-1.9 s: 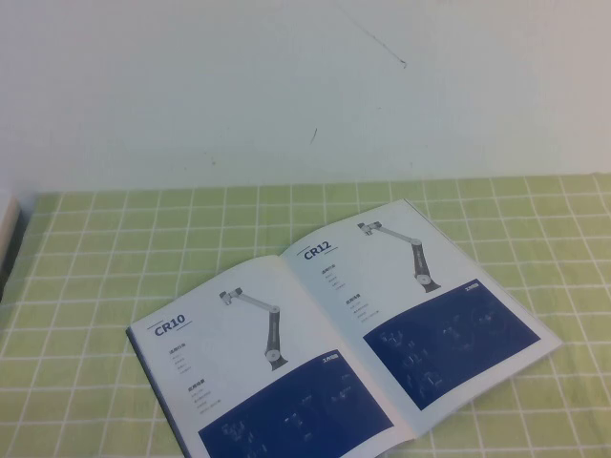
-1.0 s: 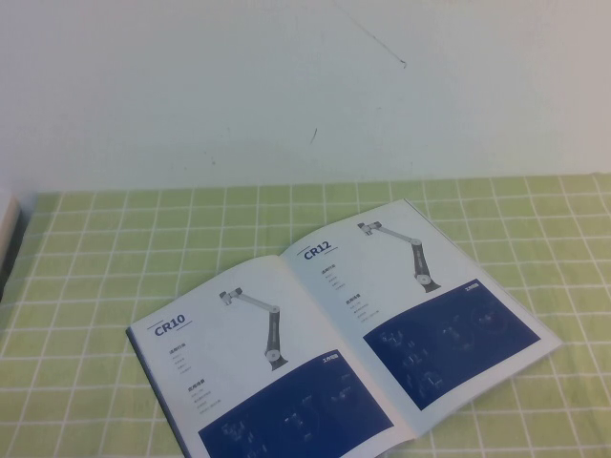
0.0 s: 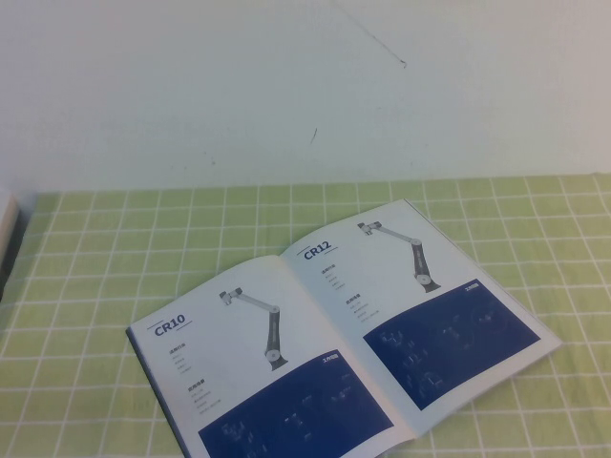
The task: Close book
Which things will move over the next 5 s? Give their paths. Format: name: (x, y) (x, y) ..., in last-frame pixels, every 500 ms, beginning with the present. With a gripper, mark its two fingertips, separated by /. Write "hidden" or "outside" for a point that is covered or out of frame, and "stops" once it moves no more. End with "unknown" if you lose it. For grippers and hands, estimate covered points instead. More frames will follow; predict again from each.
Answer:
dark blue robot catalogue book: (334, 342) (334, 342) (334, 342) (334, 342) (334, 342) (336, 341) (336, 341) (336, 341) (336, 341) (338, 341) (346, 339)
left gripper: outside outside outside (49, 412)/(53, 430) (136, 407)/(135, 424) (192, 434)/(188, 449) (207, 410)/(204, 426) (212, 395)/(210, 410) (207, 390)/(205, 405) (217, 381)/(217, 396) (233, 377)/(233, 393)
right gripper: outside outside outside (526, 274)/(533, 290) (413, 343)/(426, 358) (414, 345)/(428, 361) (414, 345)/(428, 361) (414, 345)/(428, 361) (416, 349)/(428, 362) (388, 375)/(399, 388) (403, 326)/(417, 341)

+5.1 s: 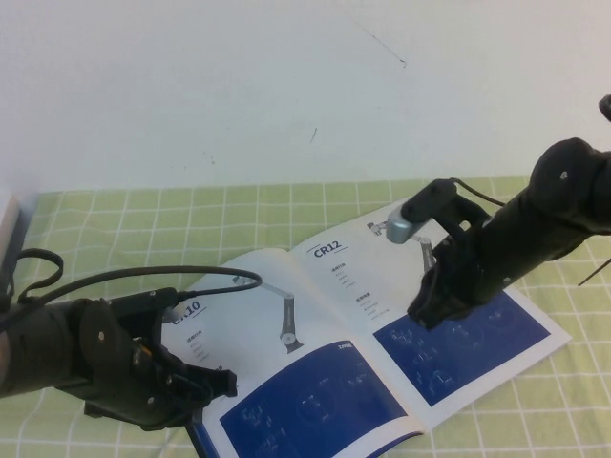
dark blue robot catalogue book: (348, 339) (349, 334) (351, 328) (351, 325) (351, 332) (351, 338) (354, 337) (359, 334) (365, 324) (372, 313) (376, 321)
left gripper: (236, 377)/(236, 392) (281, 349)/(279, 364) (326, 321)/(322, 336) (348, 302)/(342, 318) (285, 322)/(278, 338) (242, 347)/(236, 364) (229, 364)/(225, 380) (248, 359)/(245, 375) (312, 329)/(309, 345) (375, 300)/(372, 314) (314, 341)/(309, 356)
right gripper: (409, 312)/(424, 327) (420, 275)/(433, 290) (432, 237)/(442, 252) (432, 219)/(441, 234) (410, 283)/(425, 298) (429, 334)/(447, 349) (444, 343)/(454, 356) (433, 338)/(444, 352) (435, 293)/(444, 307) (436, 248)/(445, 261) (445, 295)/(455, 306)

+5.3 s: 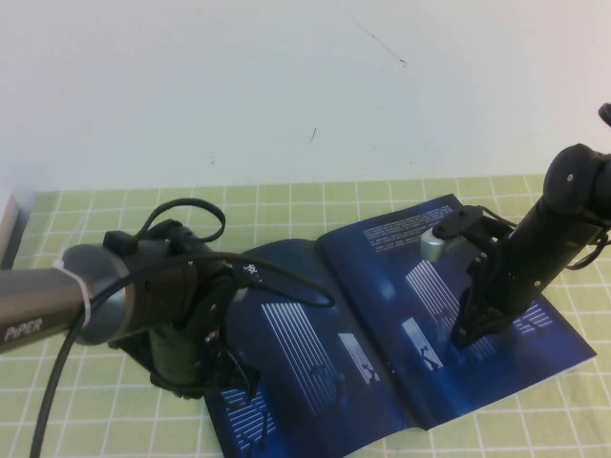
dark blue robot catalogue book: (378, 328) (378, 328) (379, 328) (388, 322) (414, 310) (445, 296) (451, 299) (457, 304) stops
left gripper: (259, 376)/(253, 392) (280, 365)/(275, 381) (265, 371)/(261, 386) (283, 354)/(281, 370) (316, 314)/(315, 328) (366, 248)/(362, 262) (399, 231)/(391, 250) (410, 253)/(400, 276) outside outside outside
right gripper: (452, 337)/(462, 346) (452, 337)/(462, 346) (452, 337)/(462, 346) (447, 337)/(457, 347) (450, 300)/(461, 311) (459, 244)/(470, 257) outside outside outside outside outside

